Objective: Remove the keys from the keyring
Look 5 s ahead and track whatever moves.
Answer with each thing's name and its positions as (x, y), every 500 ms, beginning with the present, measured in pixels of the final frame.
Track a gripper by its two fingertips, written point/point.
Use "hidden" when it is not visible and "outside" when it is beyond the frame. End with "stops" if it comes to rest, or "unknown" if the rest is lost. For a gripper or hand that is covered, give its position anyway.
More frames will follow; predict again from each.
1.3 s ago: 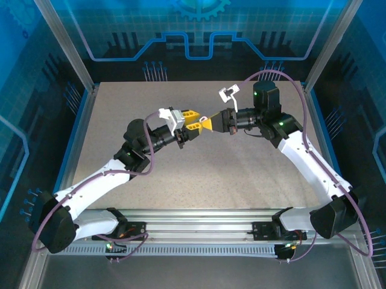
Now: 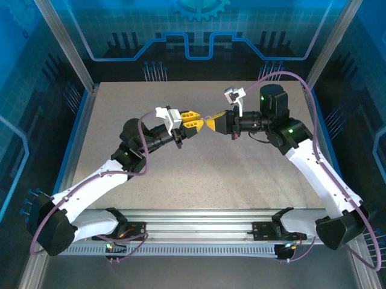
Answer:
green key tag: (197, 119) (199, 122) (201, 124) (204, 127) (204, 125) (204, 125) (202, 124) (201, 124) (203, 123) (204, 123) hidden
silver key: (209, 119) (209, 119) (209, 119) (209, 119) (209, 118) (208, 118) (207, 118) (209, 120) (213, 123) (215, 126) (215, 128)
metal keyring: (204, 119) (204, 120) (204, 120) (204, 120) (204, 120) (204, 120) (204, 119) (205, 121) (208, 123) (211, 125) (211, 127)
robot's left gripper: (200, 116)/(202, 120) (201, 118)/(203, 121) (201, 118)/(206, 127) (205, 119)/(210, 132) (206, 116)/(212, 130) (206, 116)/(212, 128) (207, 119)/(209, 124) (206, 120)/(208, 124) (207, 118)/(209, 122) (209, 120)/(211, 124) (209, 121)/(210, 125)
robot's right gripper: (208, 123)/(208, 122) (209, 122)/(209, 122) (208, 123)/(208, 123) (208, 123)/(208, 123) (207, 123)/(208, 123) (207, 122)/(207, 122) (206, 122)/(207, 122) (208, 123)/(208, 123) (214, 126)/(214, 125) (216, 128)/(216, 128) (214, 130)/(214, 130)

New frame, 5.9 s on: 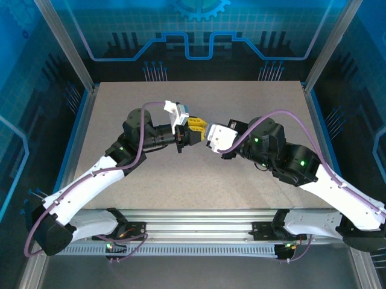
green key tag: hidden hidden hidden (199, 129) (199, 127) (199, 125) (199, 123) (199, 122) (198, 120) stops
silver key: hidden hidden hidden (202, 119) (203, 116) (204, 114) (204, 113) stops
robot's left gripper: (207, 124)/(208, 128) (200, 125)/(204, 135) (194, 121)/(200, 135) (196, 118)/(204, 134) (198, 113)/(206, 129) (201, 115)/(206, 130) (203, 114)/(207, 130) (201, 111)/(205, 124) (203, 110)/(206, 120) (203, 112)/(205, 118) (203, 114)/(204, 118)
robot's right gripper: (208, 130)/(208, 130) (201, 129)/(201, 129) (200, 131)/(200, 131) (202, 122)/(202, 122) (202, 121)/(202, 120) (203, 119)/(204, 119) (203, 117)/(203, 117) (203, 118)/(203, 118) (203, 117)/(203, 117) (203, 116)/(203, 116) (204, 114)/(204, 114)

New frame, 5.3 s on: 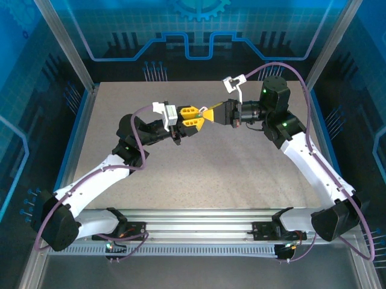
robot's left gripper: (202, 112)/(204, 118) (201, 108)/(204, 119) (203, 107)/(208, 121) (204, 108)/(208, 119) (206, 113)/(206, 114) (205, 114)/(206, 116) (204, 114)/(204, 115) (200, 111)/(200, 112) (201, 114)/(201, 115) (203, 115)/(205, 123) (206, 114)/(209, 124)

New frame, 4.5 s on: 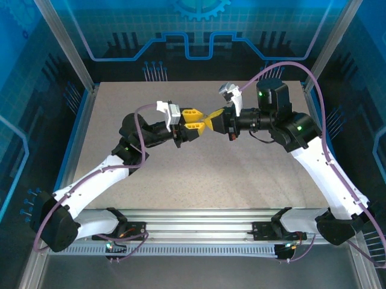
green key tag: (199, 121) (201, 122) (199, 120) hidden hidden hidden hidden hidden (203, 134) (203, 132) (200, 134)
silver key: (207, 117) (206, 117) (206, 116) (209, 120) (212, 123) (213, 126) (214, 128) hidden hidden hidden hidden
metal keyring: (203, 117) (202, 118) (202, 117) (206, 119) (207, 122) (209, 125) (210, 126) hidden hidden hidden (202, 132)
robot's left gripper: (203, 115)/(205, 123) (206, 114)/(209, 124) (207, 116)/(208, 120) (209, 120)/(209, 121) (210, 122)/(210, 123) (210, 124)/(210, 124) (210, 125)/(210, 126) (209, 129)/(209, 129) (207, 134)/(207, 134) (207, 133)/(208, 138) (204, 125)/(207, 138)
robot's right gripper: (206, 121)/(207, 121) (206, 121)/(206, 121) (206, 120)/(206, 119) (209, 122)/(210, 122) (211, 123)/(212, 123) (213, 127)/(213, 127) (212, 129)/(212, 128) (209, 132)/(209, 131) (204, 137)/(204, 137) stops

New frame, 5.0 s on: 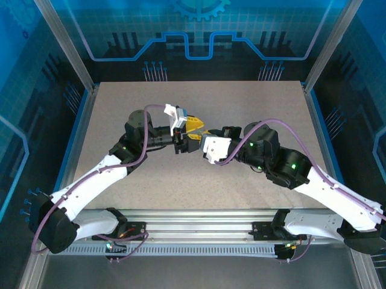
green key tag: (200, 134) (204, 131) (209, 128) (211, 124) (207, 117) (204, 110) (201, 112) (201, 113) (201, 114) stops
silver key: hidden hidden hidden (216, 116) (211, 106) (209, 103) (207, 103) stops
metal keyring: (202, 132) (205, 127) (209, 121) (210, 115) (206, 108) (204, 105) (203, 105) stops
robot's left gripper: (204, 125)/(207, 137) (201, 123)/(206, 140) (199, 125)/(205, 145) (174, 108)/(186, 120) (179, 95)/(181, 99) (193, 99)/(188, 102) (204, 101)/(195, 103) (207, 105)/(199, 106) (206, 106)/(200, 107) stops
robot's right gripper: (203, 136)/(203, 136) (202, 135)/(202, 134) (208, 126)/(208, 125) (216, 116)/(217, 115) (209, 107)/(209, 106) (208, 107)/(208, 106) (207, 106)/(207, 106) stops

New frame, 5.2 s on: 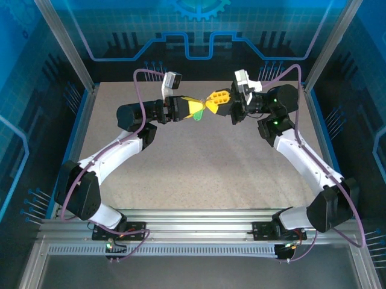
green key tag: (198, 113) (196, 111) (193, 101) (190, 113) (190, 117) (192, 120) (190, 121) (189, 121) (191, 113) (196, 117) (197, 122)
silver key: (207, 101) (205, 99) (202, 100) (201, 108) (201, 111) (201, 113) (201, 113) (201, 112) (202, 111) (205, 114) (206, 116)
metal keyring: (203, 102) (200, 99) (198, 97) (195, 108) (194, 111) (194, 113) (195, 113) (195, 113) (197, 111) (199, 113) (200, 116)
robot's left gripper: (204, 105)/(202, 105) (202, 104)/(201, 104) (200, 103)/(199, 103) (201, 104)/(194, 106) (188, 98)/(181, 101) (194, 101)/(188, 104) (201, 108)/(196, 109) (197, 107)/(197, 107) (196, 104)/(195, 104) (179, 93)/(176, 93) (185, 102)/(181, 103)
robot's right gripper: (207, 103)/(207, 102) (204, 102)/(204, 102) (200, 102)/(200, 101) (200, 109)/(200, 108) (201, 112)/(201, 112) (201, 115)/(201, 114) (201, 114)/(201, 113) (202, 114)/(202, 113) (203, 113)/(203, 112) (203, 115)/(204, 114) (206, 118)/(206, 118)

